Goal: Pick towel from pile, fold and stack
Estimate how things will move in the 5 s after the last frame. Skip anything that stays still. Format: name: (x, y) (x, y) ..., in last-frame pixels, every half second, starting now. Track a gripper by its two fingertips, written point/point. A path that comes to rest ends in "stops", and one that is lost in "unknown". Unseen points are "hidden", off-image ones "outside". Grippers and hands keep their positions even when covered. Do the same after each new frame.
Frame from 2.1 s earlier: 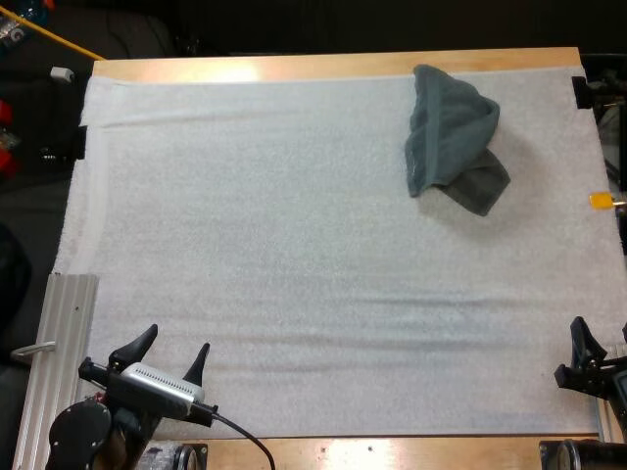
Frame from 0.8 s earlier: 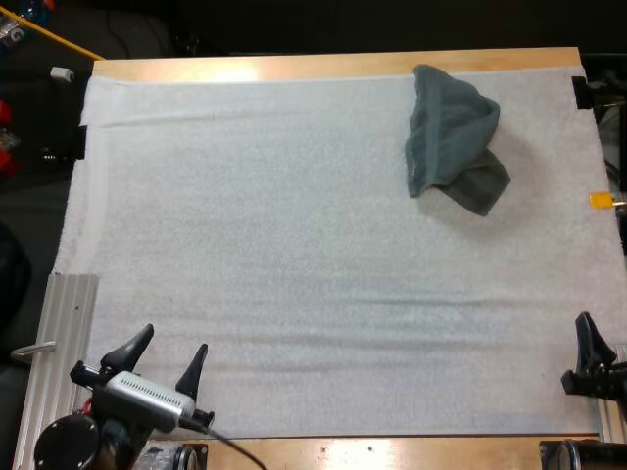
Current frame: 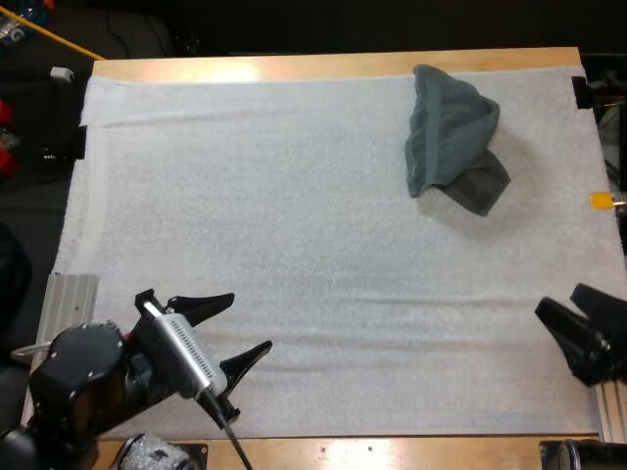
dark gray towel: (448, 129) (448, 129) (448, 129) (447, 128) (444, 130) (430, 164) (403, 288) (339, 376) (333, 311) (300, 280) (298, 279)
robot's left gripper: (235, 302)/(269, 340) (236, 283)/(272, 320) (236, 283)/(272, 320) (236, 284)/(272, 318) (237, 285)/(273, 319) (237, 285)/(273, 319) (237, 285)/(273, 319) (237, 285)/(273, 319) (237, 285)/(273, 319) (237, 285)/(273, 319) (234, 301)/(270, 332)
robot's right gripper: (539, 303)/(581, 279) (525, 213)/(562, 208) (463, 176)/(498, 184) (445, 158)/(470, 176) (439, 143)/(440, 144) (449, 108)/(449, 108) (384, 257)/(384, 257) (348, 336)/(349, 336) (297, 243)/(297, 243) (243, 206)/(275, 195) (297, 253)/(328, 234)

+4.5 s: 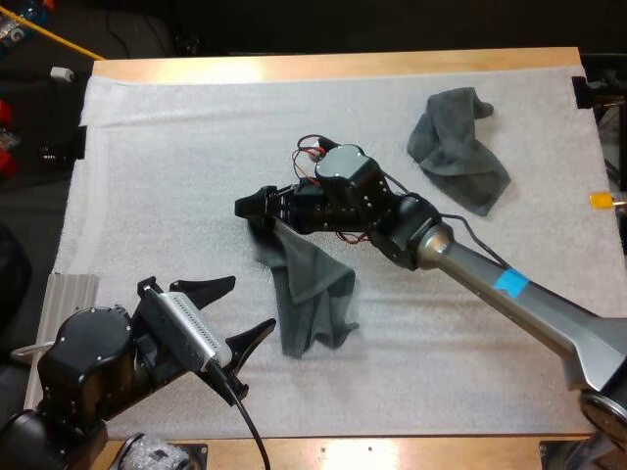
dark gray towel: (300, 280) (298, 279) (297, 279) (295, 278) (295, 278) (295, 278) (305, 285) (321, 292) (336, 297) (342, 299) (342, 299)
robot's left gripper: (237, 285)/(273, 319) (234, 301)/(270, 332) (229, 326)/(264, 355) (227, 333)/(262, 362) (227, 333)/(262, 362) (227, 333)/(262, 362) (227, 333)/(262, 362) (227, 333)/(262, 362) (240, 334)/(273, 363) (291, 338)/(320, 373) (328, 346)/(352, 384)
robot's right gripper: (243, 206)/(275, 195) (297, 253)/(328, 234) (354, 311)/(384, 288) (353, 324)/(379, 302) (341, 329)/(366, 309) (338, 319)/(349, 311) (369, 314)/(370, 313) (431, 326)/(432, 325) (441, 325)/(443, 325) stops

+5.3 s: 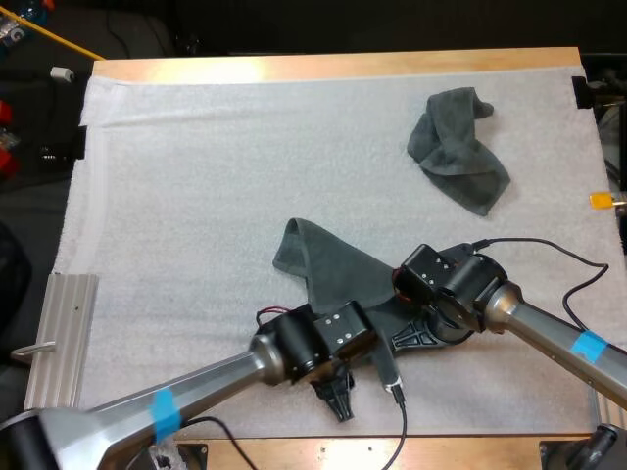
dark gray towel: (342, 299) (342, 299) (342, 299) (346, 304) (365, 321) (370, 341) (368, 352) (357, 314) (357, 291) (351, 258) (346, 243)
robot's left gripper: (340, 354)/(355, 380) (332, 353)/(346, 374) (337, 361)/(337, 362) (328, 350)/(328, 351) (308, 342)/(309, 343) (296, 322)/(297, 322) (271, 313)/(272, 313) (275, 255)/(276, 255) (270, 204)/(270, 204) (273, 173)/(274, 174) (247, 145)/(292, 150)
robot's right gripper: (442, 327)/(443, 326) (444, 326)/(445, 325) (445, 326)/(446, 325) (449, 318)/(450, 317) (467, 303)/(469, 302) (468, 333)/(470, 332) (463, 333)/(465, 332) (416, 257)/(417, 257) (417, 214)/(418, 214) (405, 161)/(410, 161) (377, 135)/(433, 125)

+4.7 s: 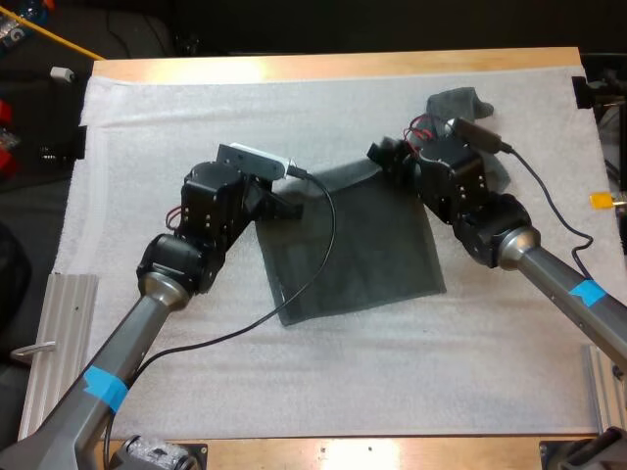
dark gray towel: (347, 242) (346, 244) (345, 246) (345, 248) (345, 248) (345, 248) (345, 248) (344, 249) (353, 264) (361, 274) (361, 274)
robot's left gripper: (266, 161)/(283, 162) (236, 154)/(282, 159) (213, 210)/(260, 221) (216, 279)/(259, 291) (226, 301)/(266, 312) (234, 309)/(273, 321) (233, 314)/(272, 325) (233, 314)/(272, 325) (234, 310)/(272, 329) (281, 321)/(315, 344) (300, 323)/(327, 338)
robot's right gripper: (385, 138)/(417, 139) (389, 139)/(448, 122) (430, 180)/(495, 157) (471, 257)/(536, 234) (472, 282)/(500, 273) (441, 282)/(467, 276) (436, 280)/(459, 280) (441, 291)/(441, 291) (455, 338)/(455, 338) stops

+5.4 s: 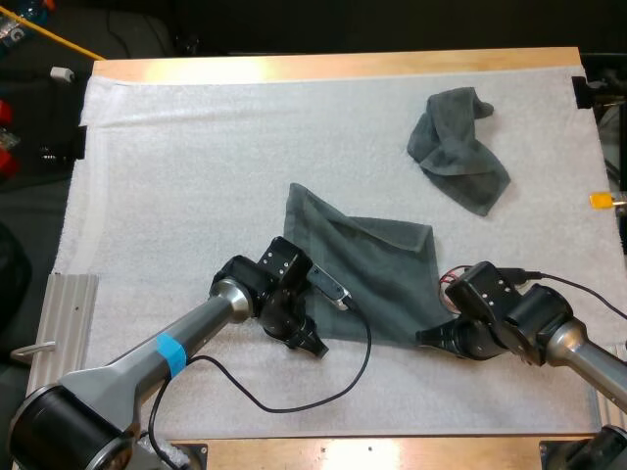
dark gray towel: (361, 274) (361, 275) (354, 277) (349, 297) (341, 314) (339, 305) (339, 299) (338, 291) (338, 285) stops
robot's left gripper: (303, 322)/(319, 332) (302, 328)/(303, 329) (289, 324)/(291, 325) (271, 353)/(272, 353) (278, 342)/(279, 343) (274, 304)/(275, 305) (275, 288)/(277, 288) (270, 267)/(271, 267) (270, 251)/(271, 251) (257, 246)/(286, 255) (240, 242)/(284, 254)
robot's right gripper: (457, 339)/(457, 338) (453, 333)/(453, 333) (461, 324)/(461, 324) (446, 358)/(447, 357) (428, 351)/(429, 351) (417, 308)/(418, 308) (411, 295)/(412, 295) (407, 260)/(408, 260) (410, 247)/(411, 248) (386, 232)/(425, 237) (401, 236)/(445, 235)

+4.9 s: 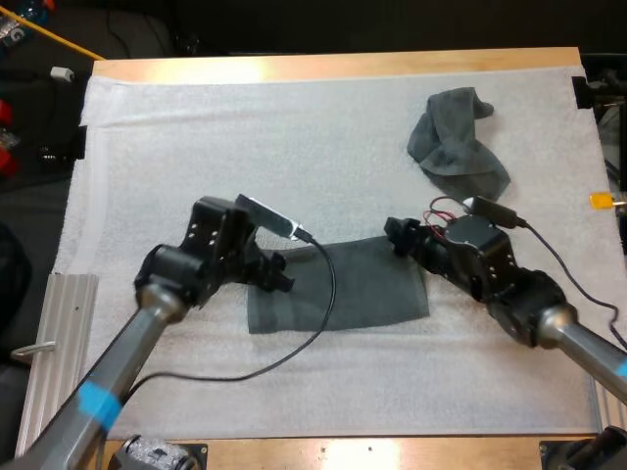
dark gray towel: (338, 284) (338, 284) (338, 284) (338, 284) (338, 284) (338, 284) (337, 285) (383, 287) (445, 294) (437, 302) (421, 298)
robot's left gripper: (247, 238)/(289, 251) (233, 277)/(276, 286) (222, 317)/(258, 322) (223, 320)/(257, 319) (224, 322)/(255, 315) (224, 322)/(255, 316) (224, 322)/(255, 316) (231, 329)/(261, 324) (228, 362)/(263, 357) (231, 362)/(265, 358) (234, 362)/(267, 359)
robot's right gripper: (394, 227)/(437, 226) (436, 278)/(484, 268) (460, 322)/(506, 308) (448, 283)/(490, 276) (424, 278)/(458, 276) (412, 273)/(441, 277) (394, 288)/(415, 288) (451, 286)/(452, 286) (535, 294)/(536, 293) (475, 299)/(475, 298) (417, 298)/(418, 298)

